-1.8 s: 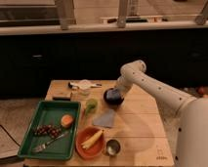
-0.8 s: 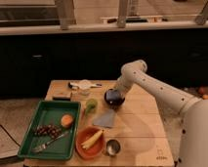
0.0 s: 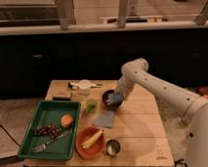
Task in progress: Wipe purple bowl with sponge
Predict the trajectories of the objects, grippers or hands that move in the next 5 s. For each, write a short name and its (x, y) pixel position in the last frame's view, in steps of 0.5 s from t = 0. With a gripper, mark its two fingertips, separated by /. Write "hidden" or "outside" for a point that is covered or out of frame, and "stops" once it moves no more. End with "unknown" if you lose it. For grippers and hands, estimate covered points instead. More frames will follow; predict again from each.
blue-gray sponge: (116, 98) (116, 95) (112, 94) (114, 98) (122, 96) (114, 94) (113, 98) (116, 98) (116, 95) (111, 96) (115, 98)
robot's right gripper: (120, 97)/(118, 96) (123, 94)/(122, 93) (117, 93)/(116, 92) (118, 97)/(117, 96) (126, 95)/(125, 95) (118, 93)/(117, 92) (114, 96)/(113, 95) (120, 98)/(119, 97) (120, 92)/(119, 92) (113, 94)/(112, 93) (118, 98)/(116, 98)

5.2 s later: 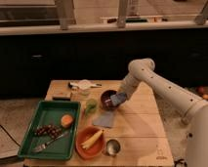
blue-gray sponge: (119, 98) (114, 96) (110, 96) (113, 99) (119, 99) (115, 96) (113, 97) stops
robot's right gripper: (122, 97)/(121, 97) (119, 93)/(118, 93) (112, 94)/(111, 94) (117, 97)/(115, 97) (123, 98)/(122, 97) (119, 95)/(118, 94) (116, 96)/(115, 95) (118, 95)/(117, 94) stops

